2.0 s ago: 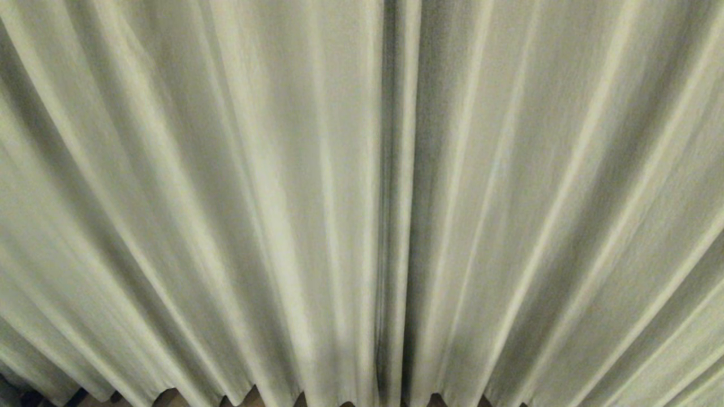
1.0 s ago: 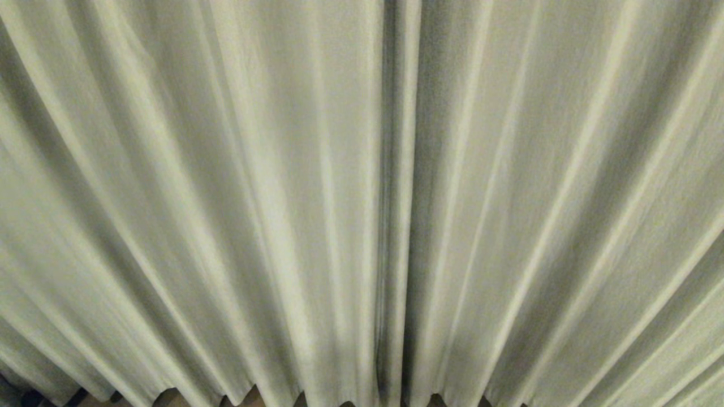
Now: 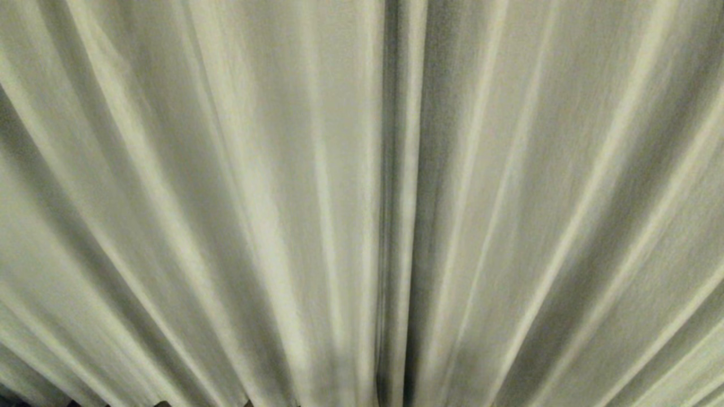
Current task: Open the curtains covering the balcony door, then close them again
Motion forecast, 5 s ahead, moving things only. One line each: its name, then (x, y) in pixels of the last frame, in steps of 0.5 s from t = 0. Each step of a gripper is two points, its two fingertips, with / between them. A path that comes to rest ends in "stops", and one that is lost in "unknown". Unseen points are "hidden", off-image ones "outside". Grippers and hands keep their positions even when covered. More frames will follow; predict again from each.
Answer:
robot's left gripper: outside outside outside outside outside outside (23, 350)/(25, 351) (96, 190)/(97, 190) (59, 129)/(75, 130) (12, 128)/(80, 131) (43, 108)/(113, 107)

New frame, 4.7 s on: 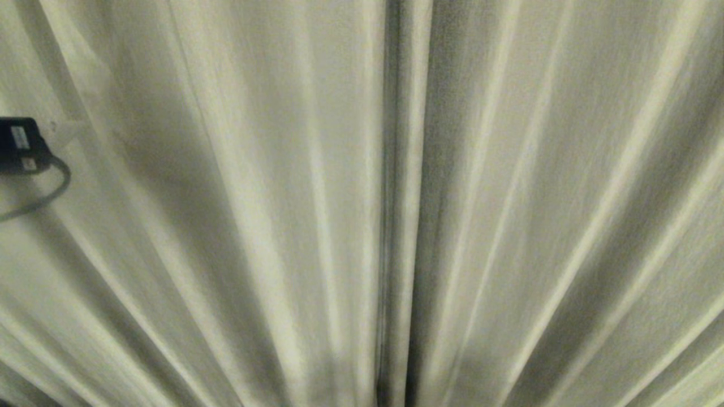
beige heavy curtain: (190, 202) (191, 203) (192, 203) (194, 203) (191, 203) (184, 203) (175, 203) (167, 203) (163, 205) (153, 208) (145, 211)
robot's left gripper: (7, 122)/(82, 124) (61, 106)/(128, 105) (99, 88)/(158, 86) (139, 81)/(179, 80) (158, 63)/(161, 63) (130, 48)/(133, 48) (20, 38)/(23, 38) outside outside outside outside

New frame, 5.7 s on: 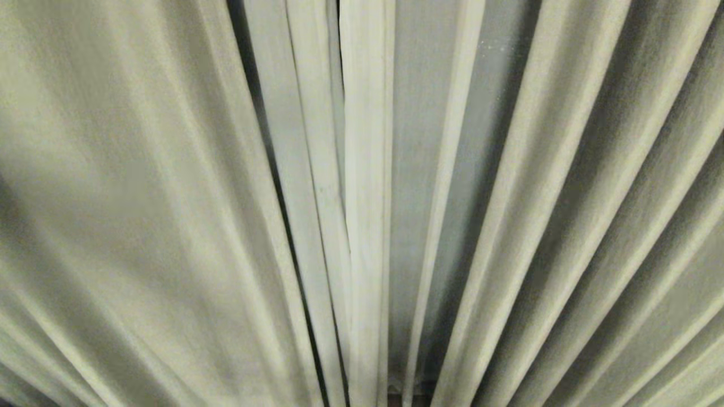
beige heavy curtain: (138, 215) (115, 224) (105, 234) (97, 243) (89, 255) (76, 282) (63, 309) (57, 330) (51, 346) (46, 352) (42, 354)
beige heavy curtain: (604, 218) (622, 227) (634, 245) (645, 266) (655, 287) (662, 311) (670, 336) (675, 346) (678, 355) (684, 366) (693, 378)
robot's left gripper: outside outside outside outside outside/(1, 123) outside/(3, 163) outside/(2, 177) (102, 205)/(103, 204) (174, 244)/(176, 245) (172, 316)/(174, 316) (121, 402)/(122, 402)

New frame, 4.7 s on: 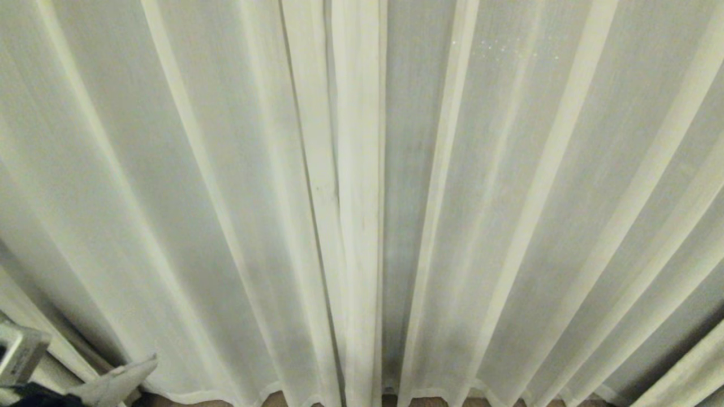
beige heavy curtain: (44, 353) (41, 356) (35, 368) (30, 373) stops
beige heavy curtain: (689, 372) (697, 383) (702, 387) (710, 394) (714, 398) (712, 396) (709, 394) (713, 398) hidden hidden hidden
robot's left gripper: (149, 358)/(151, 358) outside outside outside outside outside outside outside outside outside outside

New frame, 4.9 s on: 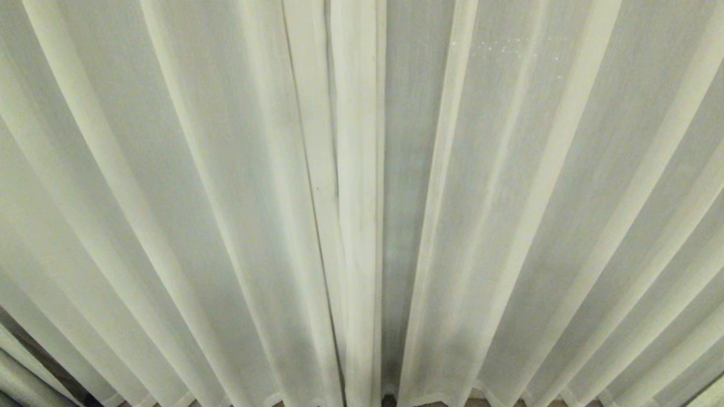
robot's left gripper: outside (13, 374)/(15, 376) (113, 195)/(115, 196) (216, 137)/(218, 138) (248, 121)/(278, 126) (270, 111)/(313, 117) (275, 73)/(326, 79) (274, 74)/(325, 83) (272, 73)/(322, 82) (289, 76)/(294, 77) (271, 71)/(272, 71)

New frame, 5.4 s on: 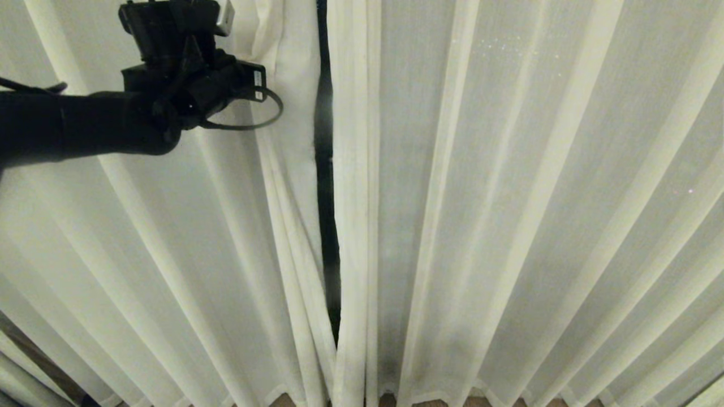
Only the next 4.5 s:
beige heavy curtain: (32, 374) (32, 374) (32, 374) (32, 374) (36, 370) (41, 362) (47, 353) (54, 340) (61, 328) (68, 314)
white sheer curtain: (165, 200) (156, 202) (151, 202) (149, 203) (153, 203) (156, 200) (157, 197) (163, 190) (173, 184) (183, 178)
white sheer curtain: (528, 200) (526, 200) (528, 200) (534, 200) (549, 202) (567, 206) (586, 211) (603, 218) (621, 227) (637, 236)
robot's left gripper: (250, 63)/(252, 64) (215, 58)/(217, 58) (200, 65)/(202, 66) (196, 69)/(198, 69) (195, 68)/(196, 68) (195, 72)/(197, 72) stops

